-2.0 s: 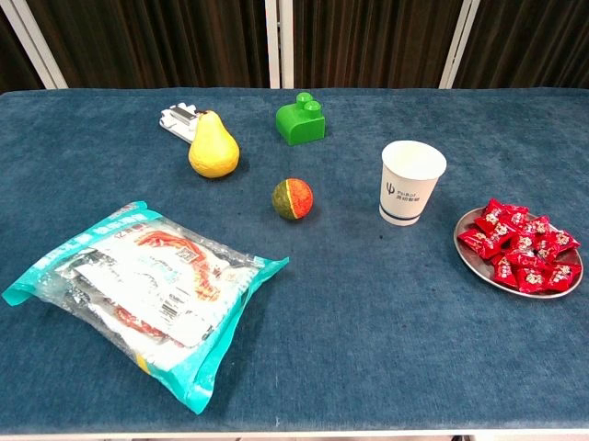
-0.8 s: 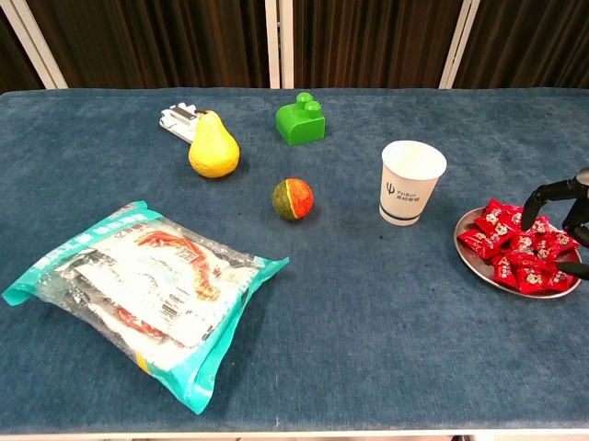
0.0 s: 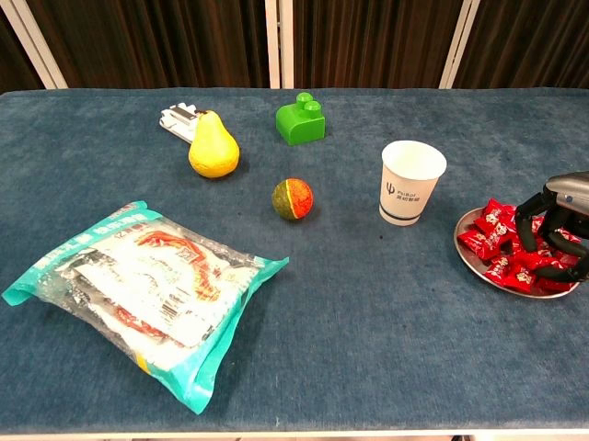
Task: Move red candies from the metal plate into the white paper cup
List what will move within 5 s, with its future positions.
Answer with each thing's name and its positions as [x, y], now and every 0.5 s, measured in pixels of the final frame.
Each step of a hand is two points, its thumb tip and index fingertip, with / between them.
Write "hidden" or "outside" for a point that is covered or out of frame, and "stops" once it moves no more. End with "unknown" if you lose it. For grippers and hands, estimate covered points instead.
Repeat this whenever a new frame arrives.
red wrapped candy: [532, 260] [531, 151] [424, 145] hidden hidden hidden hidden hidden hidden hidden hidden
red wrapped candy: [498, 236] [498, 236] [498, 236] [498, 236] [498, 236] [498, 236] [498, 233] [498, 163] [437, 169] hidden hidden
five-fingered robot hand: [537, 271]/[531, 250] [520, 164]/[526, 141] [420, 152]/[419, 134] [441, 141]/[419, 105] [516, 217]/[485, 174] [517, 253]/[489, 218] [499, 243]/[491, 224] [494, 175]/[491, 155] [441, 152]/[425, 134] [456, 149]/[432, 129] [497, 219]/[475, 204]

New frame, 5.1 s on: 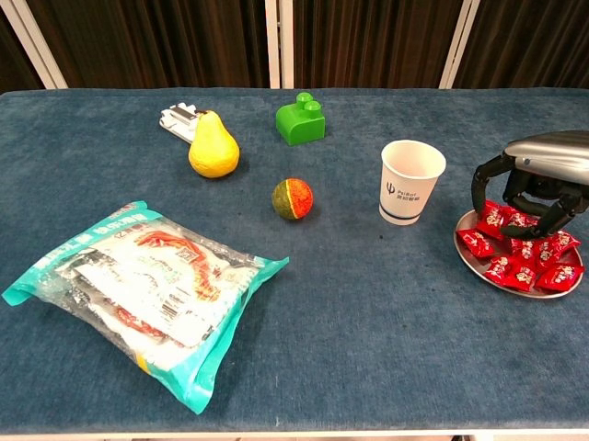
red wrapped candy: [476, 243] [475, 243] [475, 229] [477, 203] [448, 135] hidden hidden hidden hidden hidden hidden
red wrapped candy: [513, 220] [513, 220] [512, 221] [511, 222] [511, 222] [511, 222] [511, 222] [510, 223] [506, 224] [499, 220] [491, 184]
red wrapped candy: [491, 219] [491, 219] [491, 219] [491, 220] [490, 218] [490, 218] [490, 218] [488, 219] [483, 222] [476, 227] [470, 233]
five-fingered robot hand: [502, 231]/[480, 217] [487, 245]/[466, 226] [485, 235]/[469, 215] [483, 209]/[474, 188] [445, 146]/[433, 122] [462, 168]/[441, 142] [533, 201]/[512, 178] [532, 224]/[513, 203] [514, 230]/[499, 207] [504, 228]/[494, 208] [496, 190]/[490, 173]

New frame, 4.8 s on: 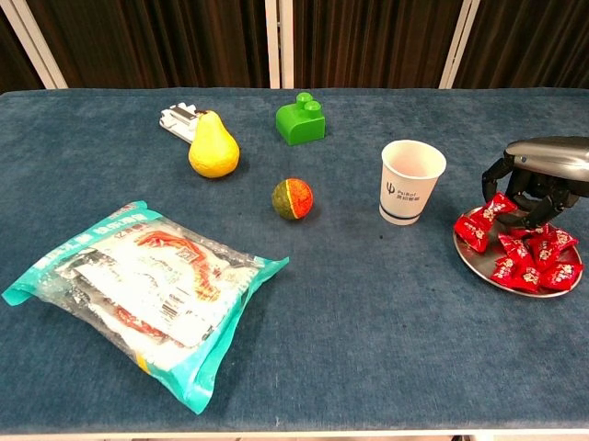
red wrapped candy: [492, 211] [490, 130] [428, 132] hidden hidden hidden hidden hidden hidden hidden hidden
red wrapped candy: [470, 233] [470, 233] [470, 233] [470, 233] [471, 234] [475, 235] [478, 232] [480, 198] [442, 133] [422, 162] [408, 169]
five-fingered robot hand: [498, 218]/[491, 201] [493, 136]/[488, 118] [432, 144]/[422, 125] [447, 174]/[425, 145] [502, 224]/[478, 196] [487, 247]/[468, 221] [491, 242]/[475, 217] [482, 210]/[474, 188] [438, 136]/[434, 113] [429, 138]/[409, 114] [516, 199]/[489, 169]

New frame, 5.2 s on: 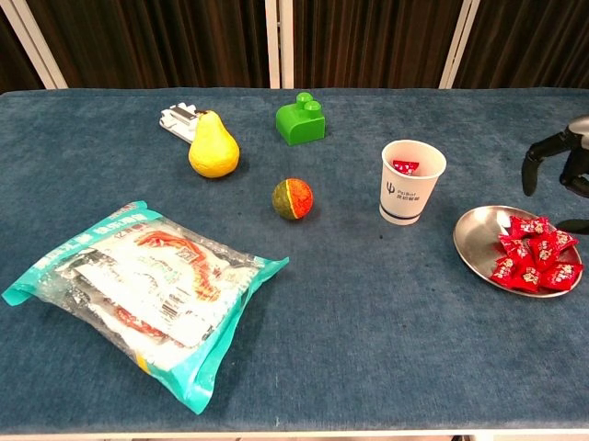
red wrapped candy: [543, 250] [543, 250] [538, 249] [493, 172] [438, 145] [403, 161] stops
red wrapped candy: [516, 251] [516, 251] [510, 244] [501, 241] [498, 240] [498, 240] [498, 240] [498, 240] [495, 218] [454, 162] [417, 146]
red wrapped candy: [526, 277] [526, 277] [516, 272] [512, 265] stops
red wrapped candy: [505, 270] [505, 270] [494, 264] [484, 257] stops
red wrapped candy: [560, 277] [560, 277] [553, 279] [548, 279] stops
five-fingered robot hand: [557, 226]/[529, 194] [571, 258]/[538, 228] [547, 259]/[533, 238] [493, 183]/[489, 164] [442, 147]/[434, 128] [427, 156]/[407, 134] [501, 191]/[478, 166] [517, 245]/[495, 225] [505, 228]/[495, 208] [458, 175]/[455, 152] [427, 147]/[417, 127]

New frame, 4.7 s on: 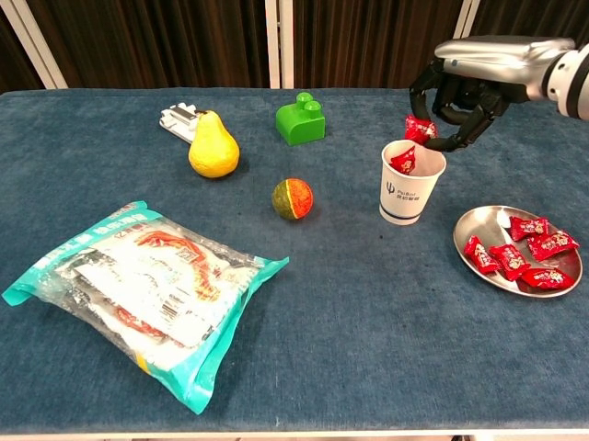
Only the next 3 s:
red wrapped candy: [421, 130] [414, 161] [413, 167] stops
red wrapped candy: [510, 262] [510, 262] [510, 262] [510, 262] [511, 262] [496, 181] [418, 154]
five-fingered robot hand: [426, 143]/[421, 119] [427, 151]/[413, 133] [512, 208]/[485, 179] [532, 261]/[500, 230] [519, 274]/[502, 246] [495, 194]/[490, 169] [429, 159]/[415, 137]

